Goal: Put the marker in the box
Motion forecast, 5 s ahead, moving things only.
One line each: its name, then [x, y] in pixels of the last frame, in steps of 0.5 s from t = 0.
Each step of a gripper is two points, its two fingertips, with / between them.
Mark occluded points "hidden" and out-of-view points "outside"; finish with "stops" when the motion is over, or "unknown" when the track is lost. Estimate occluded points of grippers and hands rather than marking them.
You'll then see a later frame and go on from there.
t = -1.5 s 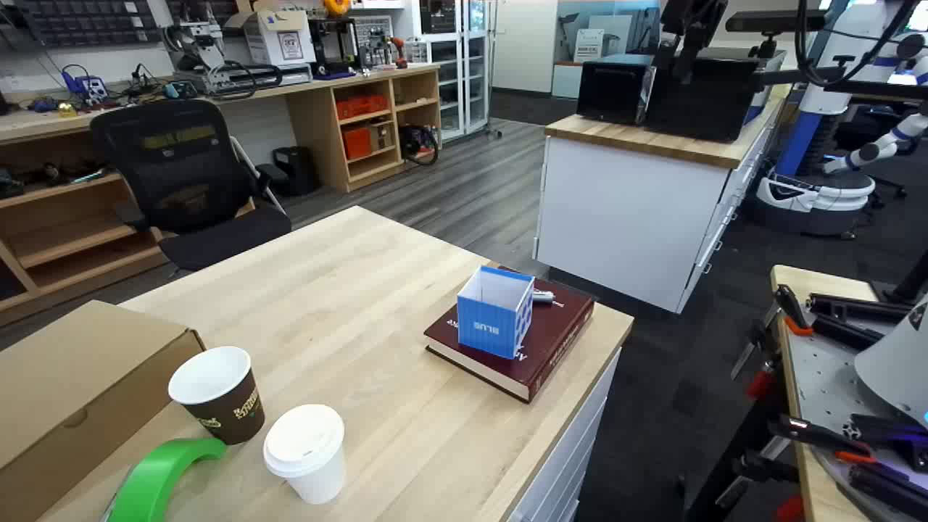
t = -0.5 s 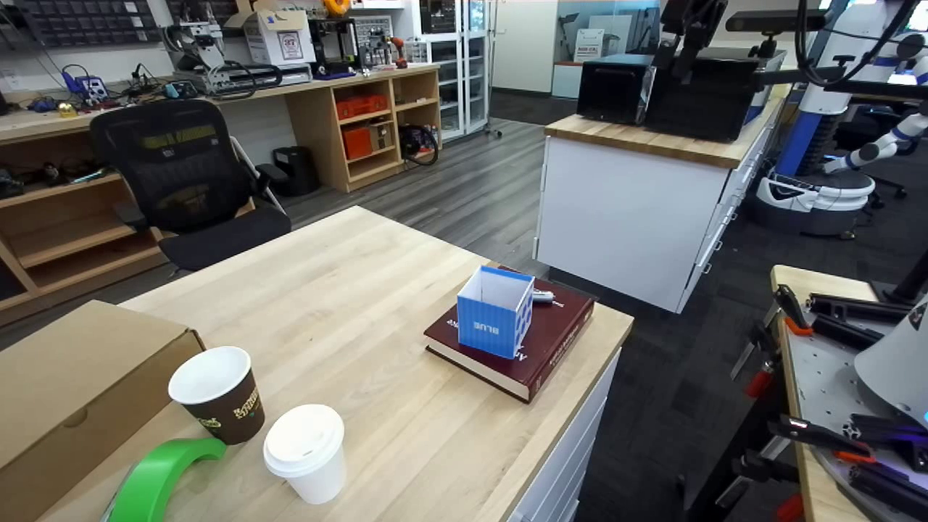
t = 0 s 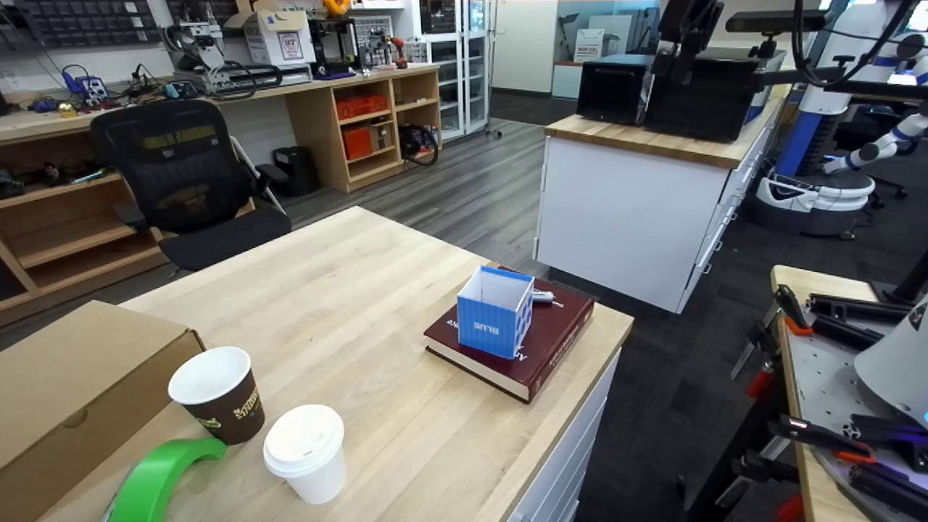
gripper: [675, 80]/[658, 75] [653, 108]/[638, 117] [620, 142]/[609, 161] [606, 158]/[601, 183] [594, 155]/[590, 180] [592, 152]/[587, 177] [583, 172]/[577, 197] [563, 207]/[559, 233] [556, 230]/[555, 259] stops

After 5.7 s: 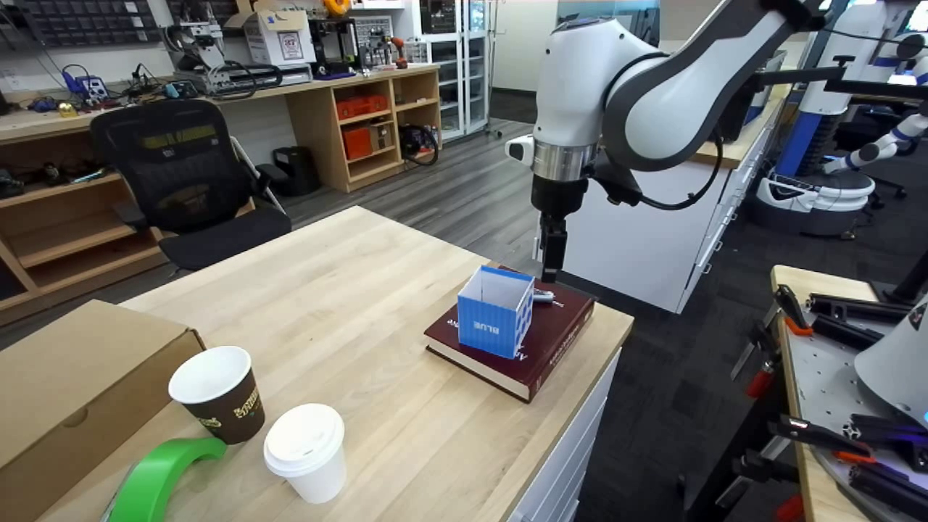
grey marker with black cap: [519, 293] [519, 293] [519, 293] [518, 291] [516, 282] [514, 256] [524, 227] [534, 212] [539, 206] [534, 207] [522, 215]
gripper: [545, 248]/[547, 279] [544, 262]/[548, 294] [542, 274]/[548, 306] [537, 290]/[541, 307] [535, 289]/[537, 297] [535, 256]/[536, 264] [549, 226]/[551, 234] [565, 193]/[569, 201] [572, 176]/[579, 184] [554, 187]/[562, 194] [538, 185]/[547, 192]

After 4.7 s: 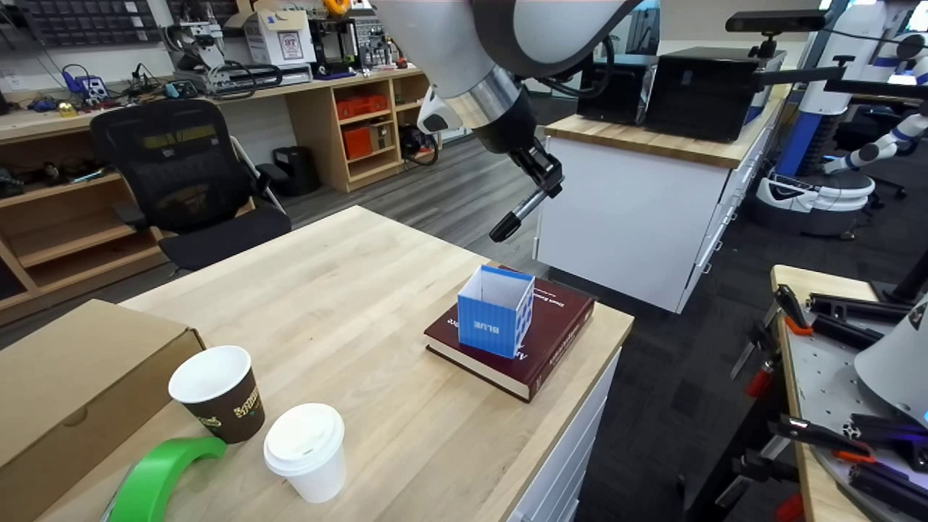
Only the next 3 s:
grey marker with black cap: [525, 210] [519, 220] [513, 237] [511, 251] [512, 266] [512, 283] [512, 299]
gripper: [545, 185]/[553, 192] [535, 192]/[544, 198] [527, 209]/[536, 215] [520, 223]/[529, 229] [520, 231]/[534, 237] [499, 223]/[530, 239] [482, 207]/[510, 230]

